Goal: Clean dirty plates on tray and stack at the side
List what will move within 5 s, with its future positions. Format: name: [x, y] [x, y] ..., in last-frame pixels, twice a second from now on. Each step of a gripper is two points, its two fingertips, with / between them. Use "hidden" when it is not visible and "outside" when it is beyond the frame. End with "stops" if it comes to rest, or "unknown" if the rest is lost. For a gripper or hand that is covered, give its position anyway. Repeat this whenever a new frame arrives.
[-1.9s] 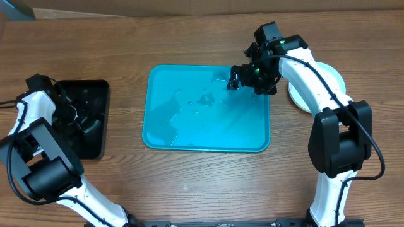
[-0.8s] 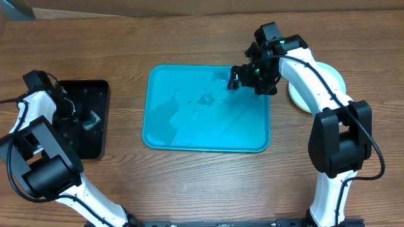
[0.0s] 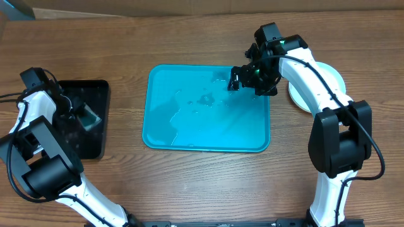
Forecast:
robot's left gripper: [76, 113]/[84, 105] [58, 108]/[78, 86] [39, 101]/[63, 76] [49, 113]/[73, 89] [59, 120]/[82, 97] [45, 105]/[69, 80] stops
robot's right gripper: [229, 89]/[255, 93] [230, 86]/[256, 89] [251, 76]/[283, 77] [259, 77]/[295, 77] [264, 75]/[301, 75] [274, 81]/[313, 80] [274, 83]/[313, 83] [282, 94]/[321, 94] [335, 86]/[378, 97] [314, 115]/[348, 119] [307, 123]/[340, 121]

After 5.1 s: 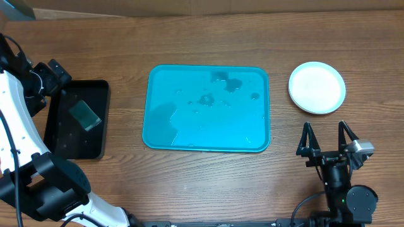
robot's left gripper: [46, 105]/[70, 80] [46, 105]/[70, 80] [46, 105]/[70, 80] [46, 105]/[70, 80] [46, 105]/[70, 80] [46, 98]/[71, 75] [75, 84]/[107, 73] [98, 113]/[129, 108] [114, 127]/[145, 127] [116, 138]/[147, 136] [106, 135]/[140, 132]

